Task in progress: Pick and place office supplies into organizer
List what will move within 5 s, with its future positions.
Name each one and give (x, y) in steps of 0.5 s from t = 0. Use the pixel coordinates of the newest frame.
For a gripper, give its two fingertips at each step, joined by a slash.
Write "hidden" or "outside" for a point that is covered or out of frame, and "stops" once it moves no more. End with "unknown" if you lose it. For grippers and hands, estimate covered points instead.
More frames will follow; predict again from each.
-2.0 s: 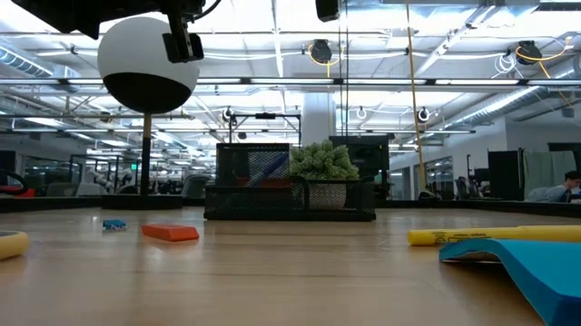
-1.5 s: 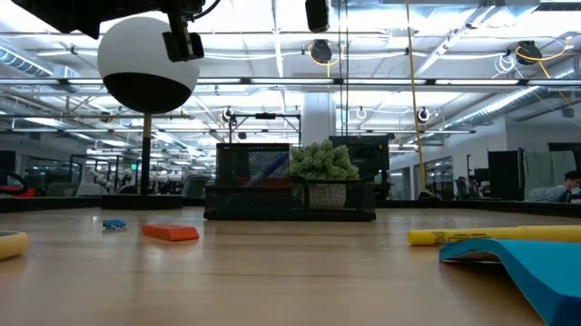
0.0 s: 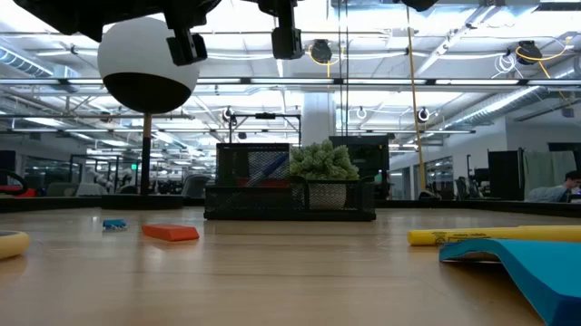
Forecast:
black pen: hidden hidden (280, 4) (285, 23) (291, 48) (290, 73) (284, 99) (278, 124) (277, 156) (273, 168) (265, 171)
robot's left gripper: outside outside outside outside outside (234, 2)/outside outside stops
robot's right gripper: (220, 1)/outside outside outside (269, 1)/(270, 1) (286, 26)/(287, 26) (273, 61)/(273, 62) (268, 85)/(269, 86) (260, 116)/(261, 117) (261, 134)/(262, 135) (260, 128)/(262, 130) (265, 95)/(267, 97)

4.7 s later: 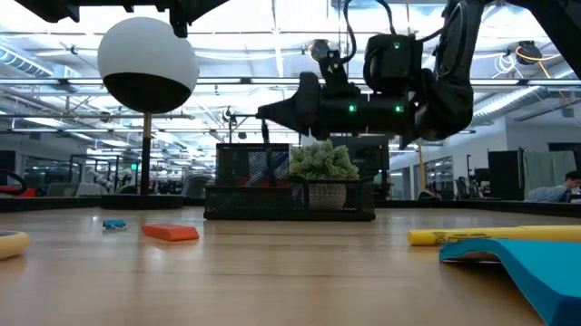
black pen: (270, 168) (262, 174) (256, 179) stops
yellow highlighter: (504, 235) (504, 235) (504, 235) (504, 235) (504, 235) (504, 235) (504, 235) (504, 235) (503, 232) (502, 228) (462, 186)
robot's right gripper: (261, 117)/(263, 119) (273, 80)/(275, 82) (312, 19)/(312, 21) (358, 12)/(357, 14) (404, 20)/(394, 27) (476, 83)/(452, 96) (553, 165)/(514, 169) (579, 246)/(533, 237) outside/(557, 291) (577, 295)/(566, 292) (484, 203)/(478, 202)

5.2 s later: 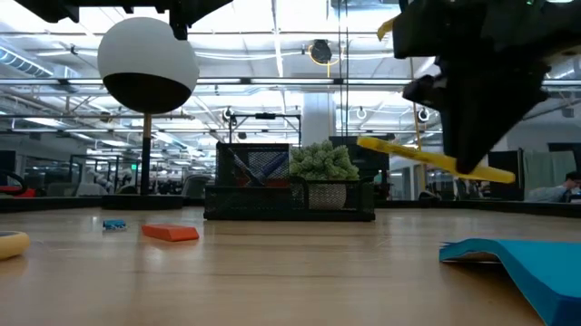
yellow highlighter: (436, 159) (389, 146) (349, 89) (314, 34) (282, 7) (260, 6) (248, 7) (243, 7) (242, 7) (242, 8) (237, 13)
robot's right gripper: (454, 183)/(449, 182) (405, 165)/(402, 164) (362, 111)/(360, 109) (303, 36)/(304, 36) outside outside outside/(243, 1) outside outside outside/(247, 4) outside

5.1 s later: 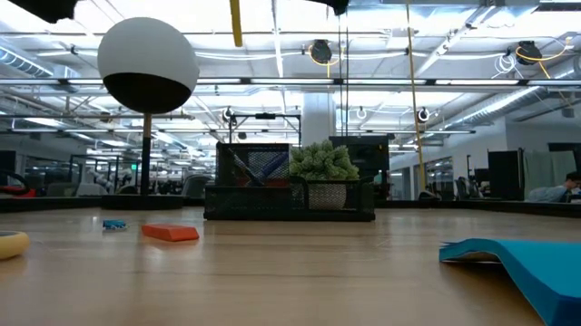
yellow highlighter: (235, 14) (221, 9) (212, 11) (225, 6) (234, 4) (243, 3) (257, 5) (269, 3) (277, 2) (283, 3) (288, 4)
robot's right gripper: outside outside outside outside outside outside/(261, 16) outside/(261, 16) outside/(261, 14) outside/(261, 4) stops

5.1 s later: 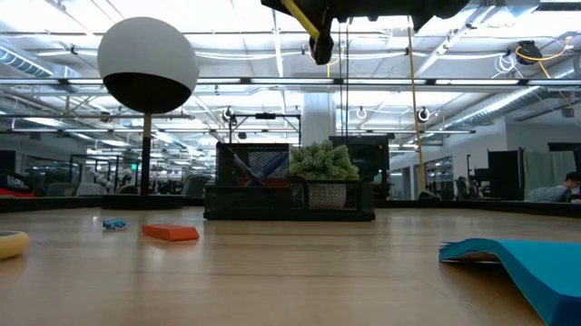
yellow highlighter: (290, 5) (288, 16) (297, 26) (291, 50) (273, 84) (270, 121) (267, 141) (256, 168) (254, 173) stops
robot's left gripper: outside outside (206, 7)/(210, 2) (213, 12)/(216, 6) (214, 15)/(216, 9) (213, 16)/(216, 11) (213, 16)/(216, 11) (213, 16)/(216, 11) (213, 16)/(216, 11) (214, 10)/(216, 4) (214, 9)/(216, 3)
robot's right gripper: (262, 2)/(262, 7) (263, 9)/(263, 13) (269, 5)/(269, 8) (285, 34)/(285, 36) (259, 75)/(259, 76) (255, 119)/(256, 120) (255, 129)/(256, 130) (252, 129)/(257, 135) (255, 79)/(260, 87) (267, 43)/(268, 53) (283, 12)/(277, 26)

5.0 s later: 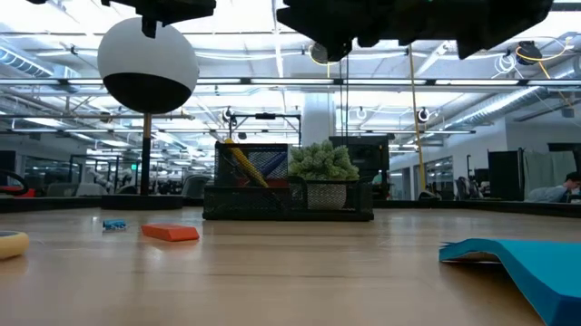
robot's right gripper: (283, 12)/(277, 26) (355, 21)/(339, 35) (422, 13)/(405, 37) (467, 90)/(466, 113) (539, 132)/(548, 151) outside outside outside outside outside outside

